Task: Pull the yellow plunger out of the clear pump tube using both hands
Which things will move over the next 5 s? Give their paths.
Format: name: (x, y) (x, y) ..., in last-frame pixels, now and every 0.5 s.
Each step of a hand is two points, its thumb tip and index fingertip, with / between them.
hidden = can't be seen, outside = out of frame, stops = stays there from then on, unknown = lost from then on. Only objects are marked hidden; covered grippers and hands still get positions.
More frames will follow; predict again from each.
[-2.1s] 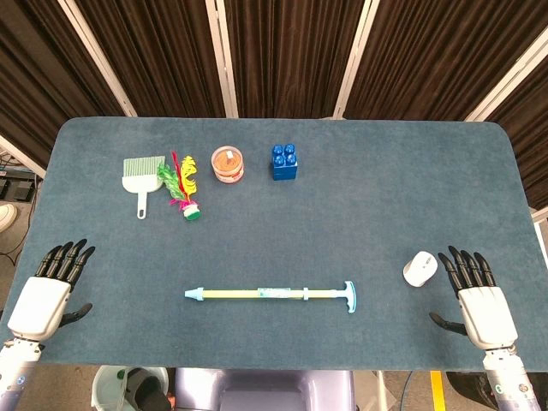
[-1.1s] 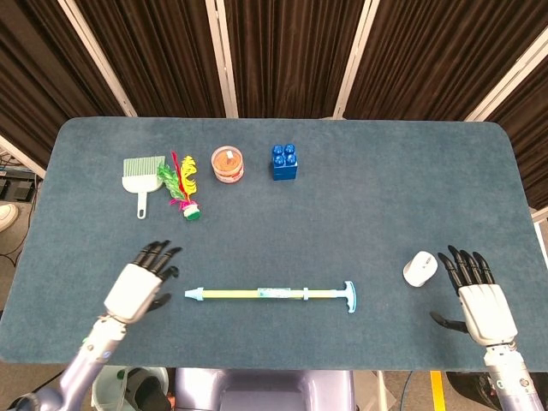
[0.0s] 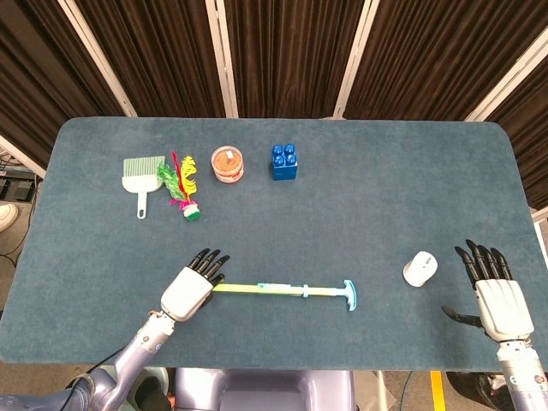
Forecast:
toy water pump with clear tube and yellow plunger: (271, 290) (271, 289) (272, 289) (271, 288) (277, 291) (282, 293) (279, 290) (278, 287) (287, 294) (289, 300) (293, 296)
left robot hand: (212, 295)/(223, 277) (213, 291)/(224, 272) (216, 289)/(226, 272) (214, 286)/(224, 269) (221, 284)/(230, 269) (227, 283)/(236, 269) (227, 277)/(235, 264) (228, 272)/(236, 259) (236, 279)/(244, 267) (235, 278)/(243, 266) (232, 278)/(239, 266)
right robot hand: (443, 307)/(456, 247) (443, 306)/(457, 245) (443, 306)/(457, 245) (437, 311)/(447, 251) (391, 319)/(390, 283) (370, 319)/(369, 284) (354, 322)/(352, 286) (342, 328)/(341, 291) (334, 331)/(334, 294) (338, 328)/(343, 303) (351, 320)/(354, 294)

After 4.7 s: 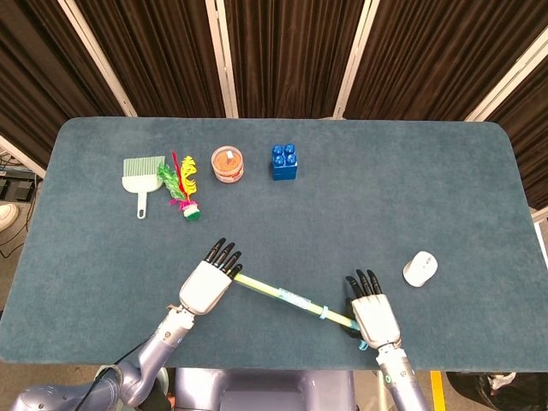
toy water pump with clear tube and yellow plunger: (291, 299) (294, 294) (298, 290) (302, 287) (305, 284) (306, 280) (308, 277) (309, 275) (308, 275) (307, 275) (305, 281)
left robot hand: (234, 277)/(241, 265) (230, 279)/(238, 266) (226, 280)/(231, 264) (221, 279)/(223, 262) (213, 278)/(215, 260) (204, 277)/(204, 258) (195, 275)/(195, 257) (186, 275)/(185, 257) (179, 276)/(178, 257) (177, 273)/(183, 248) (174, 276)/(183, 237)
right robot hand: (343, 325)/(348, 300) (356, 316)/(358, 290) (368, 307)/(370, 283) (380, 297)/(384, 275) (390, 289)/(397, 269) (403, 285)/(410, 263) (414, 276)/(424, 257) (426, 271)/(438, 253) (433, 268)/(446, 251) (432, 274)/(443, 250) (424, 292)/(429, 247)

